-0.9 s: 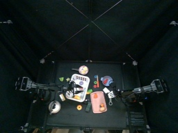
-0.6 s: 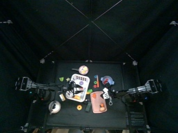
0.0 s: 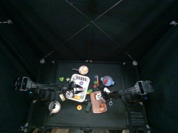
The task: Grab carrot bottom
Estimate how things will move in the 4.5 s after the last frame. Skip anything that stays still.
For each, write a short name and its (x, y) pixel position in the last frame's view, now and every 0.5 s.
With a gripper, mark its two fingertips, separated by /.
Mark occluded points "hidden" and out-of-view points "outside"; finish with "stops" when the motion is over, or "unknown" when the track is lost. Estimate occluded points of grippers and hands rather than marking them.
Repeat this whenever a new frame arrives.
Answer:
white slotted spatula: (100, 96) (97, 96) (95, 96) (96, 96) (97, 97) (97, 98) (97, 100) (97, 102) stops
right gripper: (100, 95)/(101, 97) (97, 95)/(98, 97) (95, 94)/(96, 97) (96, 95)/(97, 98) (97, 96)/(98, 98) (97, 97)/(98, 99) (97, 99)/(98, 101) (97, 100)/(98, 102) stops

